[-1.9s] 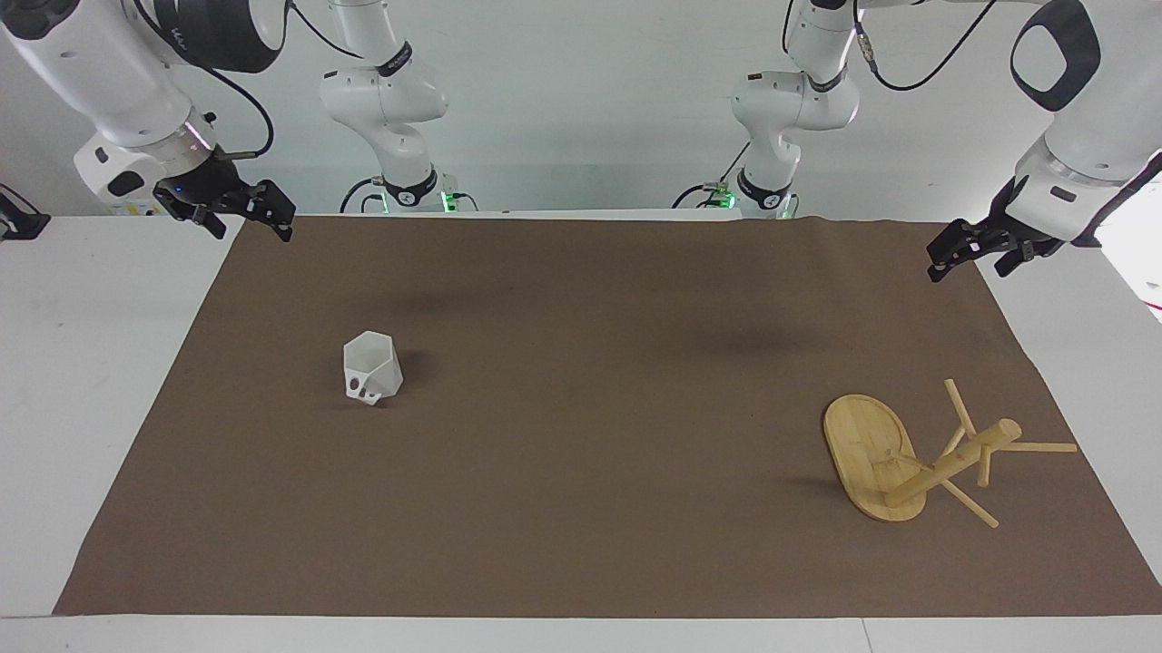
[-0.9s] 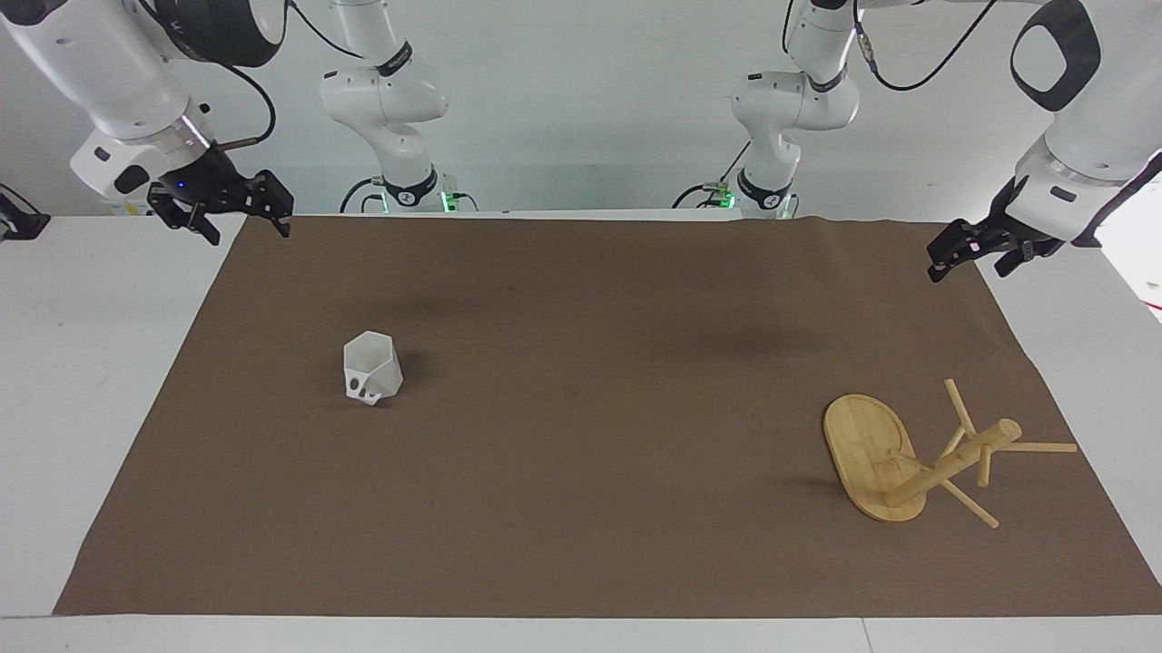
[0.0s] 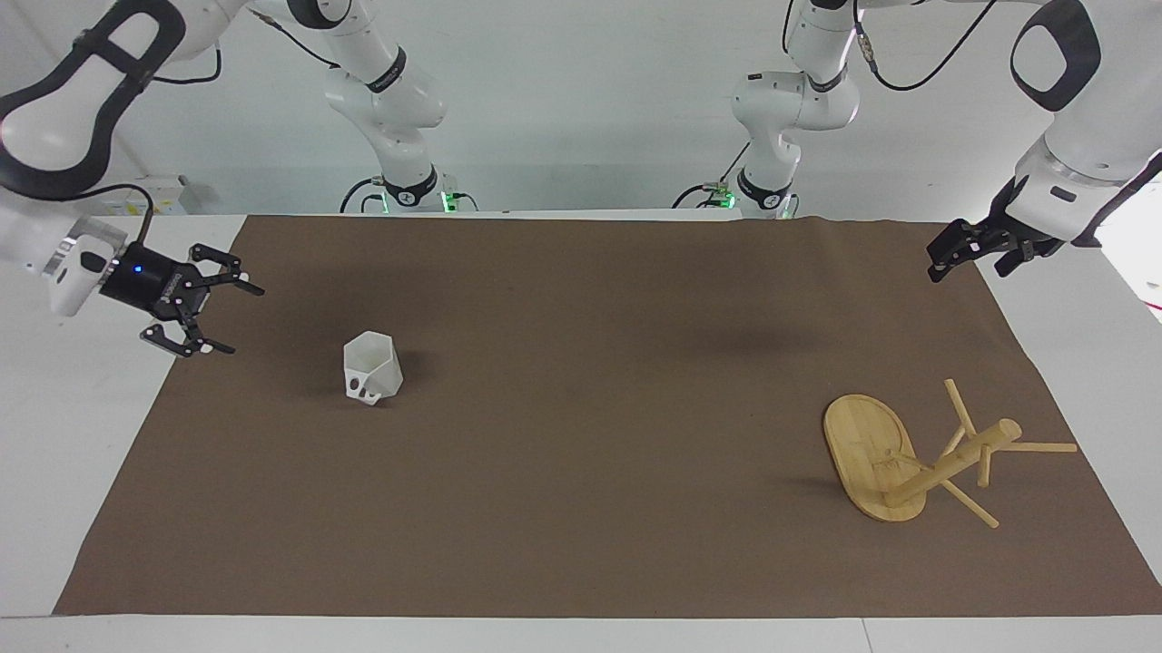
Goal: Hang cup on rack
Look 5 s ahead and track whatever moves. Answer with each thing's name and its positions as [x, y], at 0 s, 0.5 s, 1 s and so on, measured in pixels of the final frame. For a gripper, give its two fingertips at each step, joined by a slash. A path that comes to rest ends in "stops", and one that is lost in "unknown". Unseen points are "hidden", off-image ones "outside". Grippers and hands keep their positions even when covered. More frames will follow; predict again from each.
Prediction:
white faceted cup: [372, 366] [372, 366] [372, 366] [373, 366] [378, 366] [380, 366] [381, 366] [392, 366] [439, 368] [561, 356] [653, 340]
robot's left gripper: [939, 275]/[1002, 269] [939, 275]/[1002, 269] [939, 275]/[1002, 269] [939, 275]/[1002, 269] [939, 275]/[1002, 269] [939, 275]/[1002, 269] [939, 275]/[1002, 269] [939, 275]/[1002, 269] [939, 275]/[1002, 269] [939, 275]/[1001, 269] [842, 295]/[904, 289]
robot's right gripper: [236, 351]/[262, 298] [279, 387]/[295, 338] [337, 399]/[349, 353] [348, 389]/[358, 345] [369, 383]/[377, 339] [376, 389]/[385, 345] [386, 389]/[394, 345] [405, 385]/[410, 350] [451, 394]/[455, 353] [590, 384]/[594, 340] [669, 359]/[674, 317]

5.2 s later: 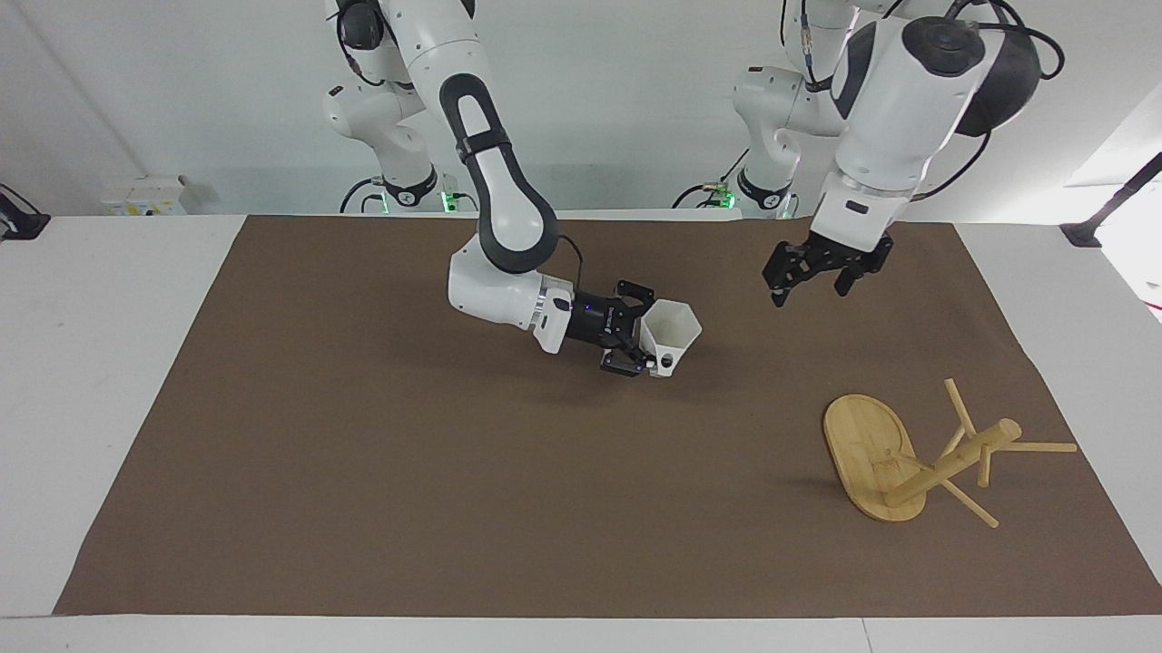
white faceted cup: [668, 336] [672, 337] [672, 339] [673, 341] [679, 350] [733, 374] [832, 411] [852, 435] [851, 436] [868, 438] [877, 444]
robot's left gripper: [782, 302]/[840, 292] [701, 326]/[751, 308] [675, 335]/[711, 321] [684, 332]/[689, 330] [687, 338]/[690, 336] [752, 363]/[754, 362] [849, 394]/[851, 393] [858, 418]/[859, 417] [857, 419]/[858, 418] [867, 422]/[868, 420] [881, 428]/[881, 426]
robot's right gripper: [671, 362]/[677, 320] [675, 363]/[681, 322] [674, 364]/[681, 322] [675, 364]/[681, 323] [658, 377]/[668, 325] [490, 396]/[496, 340] [338, 335]/[361, 278] [257, 276]/[317, 238] [234, 237]/[301, 229] [220, 228]/[286, 226] [226, 235]/[291, 233]

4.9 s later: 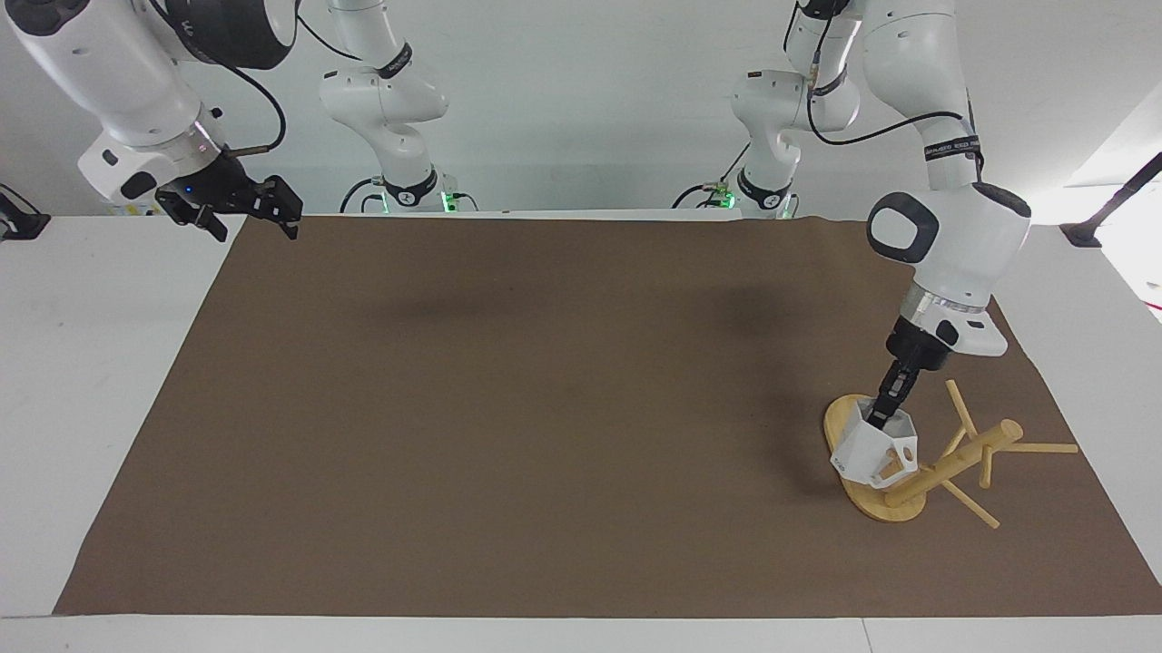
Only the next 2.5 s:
white faceted cup: [875, 444] [896, 444] [895, 484] [893, 476] stops
robot's left gripper: [878, 428]/[878, 426] [903, 426]/[903, 424] [903, 421]/[913, 399] [928, 365]/[960, 343] [926, 288]/[983, 277] [933, 256]/[996, 250]

